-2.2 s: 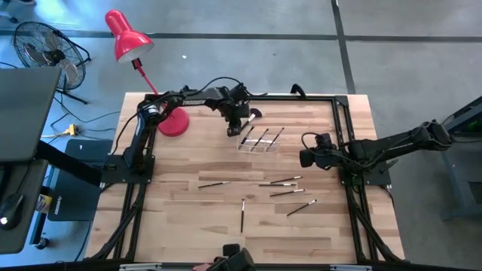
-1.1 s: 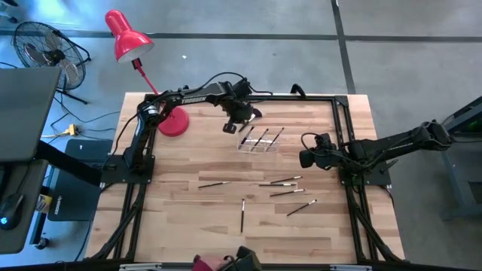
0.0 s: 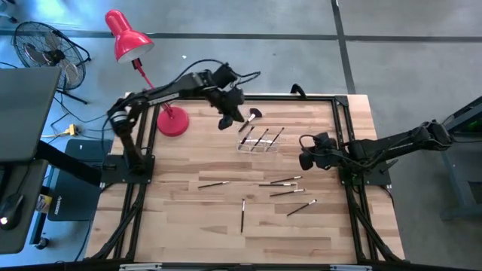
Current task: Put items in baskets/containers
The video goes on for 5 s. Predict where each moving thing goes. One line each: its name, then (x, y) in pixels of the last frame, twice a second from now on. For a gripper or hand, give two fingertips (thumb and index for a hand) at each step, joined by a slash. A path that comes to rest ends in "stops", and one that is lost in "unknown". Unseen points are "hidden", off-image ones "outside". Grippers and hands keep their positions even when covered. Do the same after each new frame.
clear plastic brush holder: (258, 145) (258, 145) (258, 145) (258, 145) (258, 145) (258, 145) (258, 145) (258, 146) (256, 135) (256, 116) (257, 100)
thin black makeup brush: (260, 139) (260, 139) (260, 139) (260, 139) (260, 139) (260, 139) (260, 140) (259, 141) (257, 134) (258, 115) (259, 101)
thin black makeup brush: (275, 139) (275, 139) (275, 139) (275, 139) (275, 139) (275, 139) (275, 139) (275, 139) (274, 131) (275, 115) (275, 103)
robot's left gripper: (244, 122)/(244, 122) (241, 147)/(241, 147) (232, 161)/(232, 161) (217, 157)/(217, 157) stops
robot's right gripper: (302, 149)/(302, 149) (292, 154)/(292, 154) (274, 157)/(274, 157) (258, 135)/(258, 135) (260, 126)/(261, 122) (259, 132)/(259, 126) (258, 136)/(258, 131) (256, 135)/(256, 134) (255, 130)/(255, 130) (256, 95)/(256, 95) (257, 93)/(257, 93)

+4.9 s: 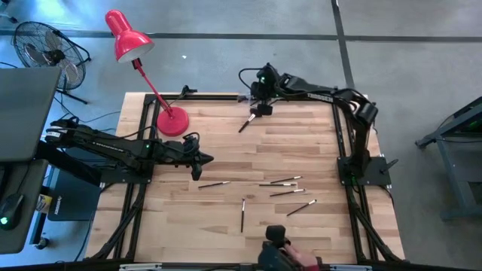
large fan makeup brush: (249, 120) (247, 126) (237, 156) stops
clear plastic brush holder: (257, 99) (258, 106) (255, 140) (255, 137) (255, 134) stops
thin black makeup brush: hidden (249, 110) (247, 143) (246, 139) (246, 134) (245, 129) stops
thin black makeup brush: (259, 99) (261, 111) (259, 141) (258, 137) (257, 134) stops
thin black makeup brush: (276, 100) (274, 112) (273, 139) (272, 134) (271, 129) (270, 125) stops
hand on the right: (286, 245)/(282, 252) (283, 249)/(279, 256) outside outside outside (275, 261)/(271, 267) (279, 260)/(274, 267) (285, 264)/(281, 269) outside outside outside
robot's left gripper: (214, 158)/(214, 158) (213, 159)/(213, 159) (213, 159)/(213, 159) (213, 159)/(213, 159) (213, 159)/(213, 159) (213, 159)/(213, 159) (213, 159)/(213, 159) (213, 159)/(213, 159) (212, 152)/(214, 156) (224, 151)/(226, 156) (239, 152)/(241, 157)
robot's right gripper: (257, 93)/(257, 93) (257, 100)/(257, 100) (253, 130)/(253, 130) (249, 116)/(249, 116) (252, 120)/(252, 120) (252, 121)/(252, 118) (253, 118)/(253, 113) (263, 114)/(265, 107) (289, 137)/(290, 136) (294, 157)/(294, 157) (293, 161)/(293, 161)

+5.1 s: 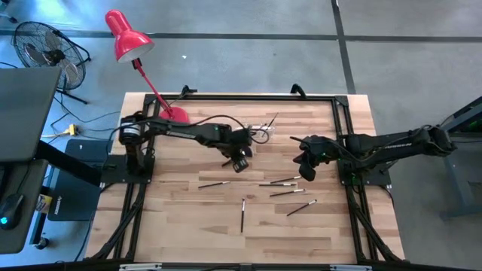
large fan makeup brush: (238, 156) (238, 156) (233, 153) (233, 153) (233, 153) (233, 153) (233, 153) (233, 153) (234, 156) (238, 150) (242, 138)
robot's left gripper: (239, 153)/(242, 158) (238, 157)/(241, 162) (240, 163)/(242, 168) (234, 154)/(235, 160) (223, 154)/(224, 160) (228, 148)/(229, 154) (229, 149)/(229, 155) (230, 150)/(230, 156) (229, 157)/(229, 160) (232, 165)/(232, 166) (239, 144)/(240, 145)
robot's right gripper: (293, 161)/(293, 161) (293, 166)/(293, 166) (293, 167)/(293, 166) (292, 164)/(292, 164) (290, 159)/(290, 159) (288, 152)/(288, 152) (288, 151)/(288, 151) (288, 152)/(288, 152) (288, 154)/(288, 154) stops

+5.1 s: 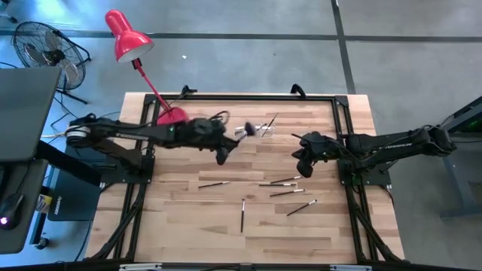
large fan makeup brush: (243, 135) (224, 117) (237, 110) (246, 107) (246, 110) (246, 112) (246, 114) stops
robot's left gripper: (238, 143)/(238, 144) (220, 126)/(221, 127) (237, 113)/(238, 114) (248, 115)/(248, 117) (244, 117)/(244, 118) (242, 115)/(244, 118) (243, 113)/(244, 116) (241, 108)/(242, 112) (235, 133)/(237, 136) (220, 159)/(223, 161) (209, 166)/(212, 169)
robot's right gripper: (292, 156)/(292, 156) (292, 155)/(292, 155) (293, 148)/(293, 148) (293, 146)/(294, 146) (294, 145)/(294, 145) (294, 145)/(294, 145) (294, 145)/(294, 145) (294, 146)/(294, 145) (293, 146)/(294, 146) (293, 147)/(293, 147) (291, 153)/(291, 153)

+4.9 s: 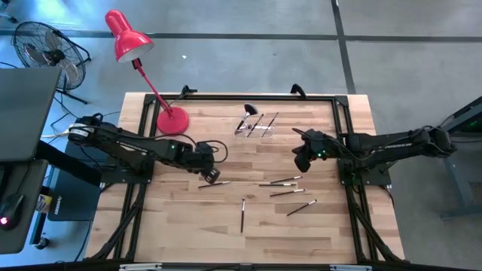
thin black makeup brush: (286, 180) (286, 180) (286, 180) (286, 180) (286, 180) (286, 180) (286, 180) (286, 180) (285, 179) (281, 181) (275, 183)
thin black makeup brush: (278, 184) (278, 184) (278, 184) (278, 184) (278, 184) (278, 184) (278, 184) (277, 183) (275, 181) (271, 181) (262, 183)
robot's left gripper: (210, 166)/(213, 169) (203, 162)/(206, 165) (217, 161)/(218, 165) (227, 164)/(227, 168) (258, 171)/(258, 176) (280, 182)/(279, 186) (285, 171)/(285, 181) (281, 176)/(281, 185) (277, 176)/(277, 184) (266, 183)/(266, 183) (253, 184)/(253, 184)
robot's right gripper: (292, 152)/(292, 152) (287, 159)/(287, 159) (300, 188)/(300, 188) (306, 196)/(306, 196) (312, 186)/(312, 186) (315, 184)/(315, 184) (314, 183)/(314, 183) (313, 181)/(313, 181) (313, 181)/(313, 181) (310, 180)/(310, 180) (299, 179)/(299, 179)

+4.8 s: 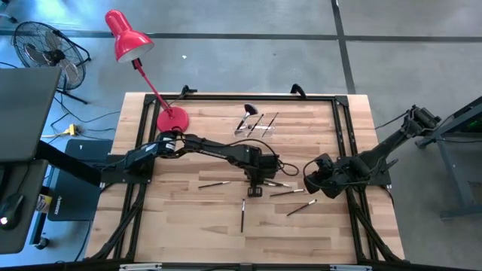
thin black makeup brush: (265, 183) (258, 184) (254, 185) stops
robot's left gripper: (255, 184)/(255, 184) (251, 185)/(251, 185) (244, 186)/(244, 186) (248, 188)/(248, 188) (248, 187)/(248, 187) (248, 187)/(248, 187) (250, 187)/(250, 187) (250, 187)/(250, 187) (250, 188)/(250, 188) (252, 185)/(252, 190) (255, 179)/(255, 186)
robot's right gripper: (306, 178)/(306, 178) (293, 187)/(293, 187) (291, 187)/(291, 187) (274, 188)/(274, 188) (272, 187)/(271, 184) (269, 190)/(269, 185) (269, 188)/(269, 184) (271, 191)/(270, 186) (271, 190)/(271, 189) (274, 188)/(274, 187) (274, 185)/(274, 185)

